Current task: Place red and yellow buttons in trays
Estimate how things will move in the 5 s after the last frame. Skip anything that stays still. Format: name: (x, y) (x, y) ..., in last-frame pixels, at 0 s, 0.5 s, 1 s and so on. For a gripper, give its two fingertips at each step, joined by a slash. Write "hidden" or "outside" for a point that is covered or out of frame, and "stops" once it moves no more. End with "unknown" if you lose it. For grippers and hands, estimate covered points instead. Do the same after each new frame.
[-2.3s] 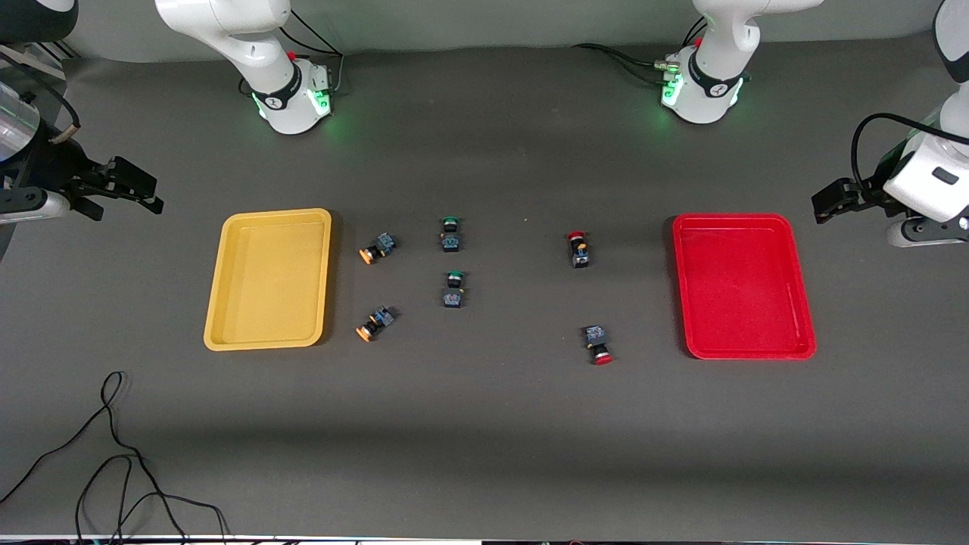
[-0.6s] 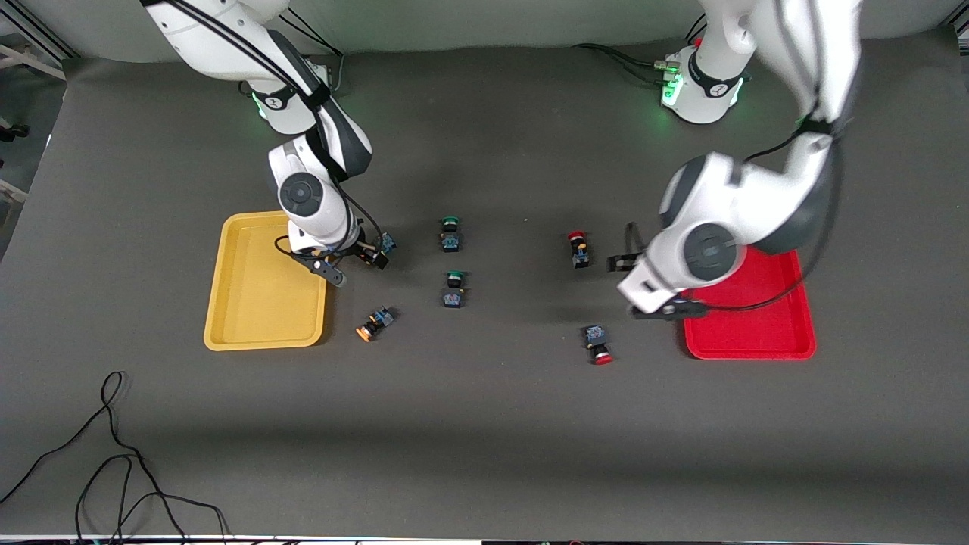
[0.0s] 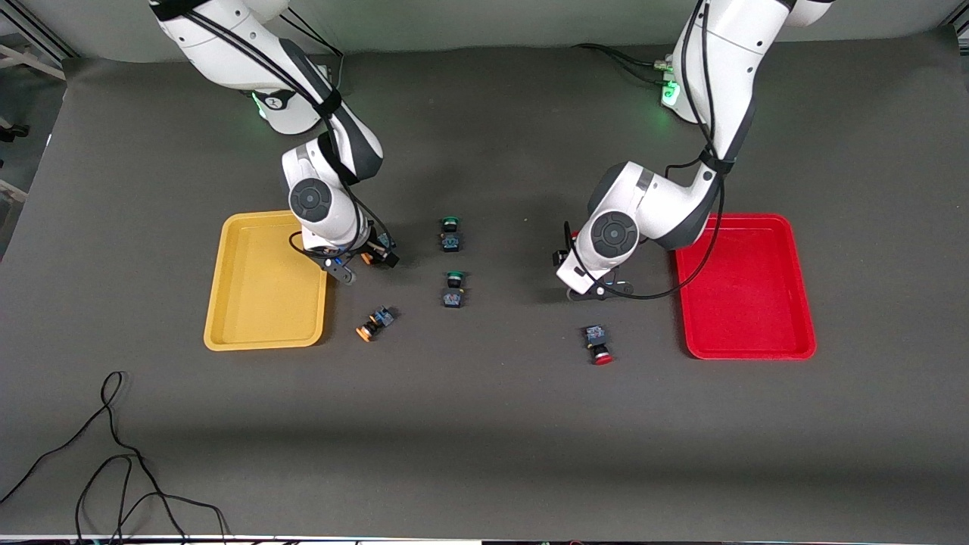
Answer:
yellow push button: (377, 248) (373, 250) (320, 250) (284, 251) (280, 256) (280, 256) hidden hidden (280, 256) stops
yellow push button: (375, 322) (375, 322) (375, 322) (375, 322) (375, 322) (375, 322) (375, 322) (334, 315) (290, 307) stops
red push button: (578, 250) hidden (577, 227) (658, 216) (785, 201) (734, 264) (729, 268) hidden hidden hidden hidden
robot's left gripper: (566, 262)/(604, 257) (564, 257)/(595, 253) (572, 249)/(585, 246) (656, 191)/(674, 187) (778, 215)/(796, 213) (728, 266)/(742, 265) (720, 264)/(743, 263) (686, 264)/(730, 258) (599, 321)/(642, 312) (577, 350)/(614, 339) (577, 350)/(607, 341)
robot's right gripper: (362, 241)/(390, 260) (374, 250)/(386, 258) (309, 249)/(323, 258) (270, 249)/(282, 257) (263, 252)/(288, 267) (315, 282)/(346, 305) (370, 302)/(395, 324) (361, 312)/(370, 321) (265, 298)/(275, 307) (277, 296)/(289, 304) (196, 276)/(231, 292)

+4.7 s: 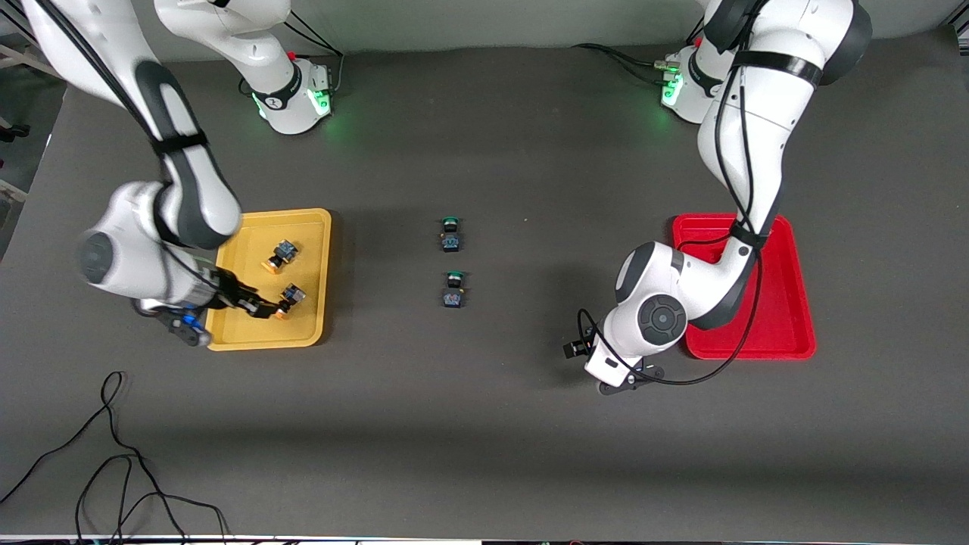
red push button: (598, 344) (598, 344) (602, 330) (699, 262) (758, 277) (752, 282) (751, 291) stops
robot's left gripper: (574, 352)/(609, 342) (583, 347)/(600, 342) (596, 325)/(614, 320) (689, 264)/(712, 260) (748, 277)/(768, 276) (745, 283)/(765, 284) (745, 290)/(775, 293) (772, 267)/(822, 270) (794, 222)/(857, 222) (816, 212)/(880, 210) (817, 211)/(881, 208)
robot's right gripper: (255, 294)/(275, 308) (149, 242)/(194, 247) (123, 215)/(177, 210) (114, 211)/(171, 206) (103, 196)/(161, 190) (101, 200)/(159, 193) (100, 200)/(158, 193) (105, 207)/(163, 201) (105, 215)/(163, 209) stops

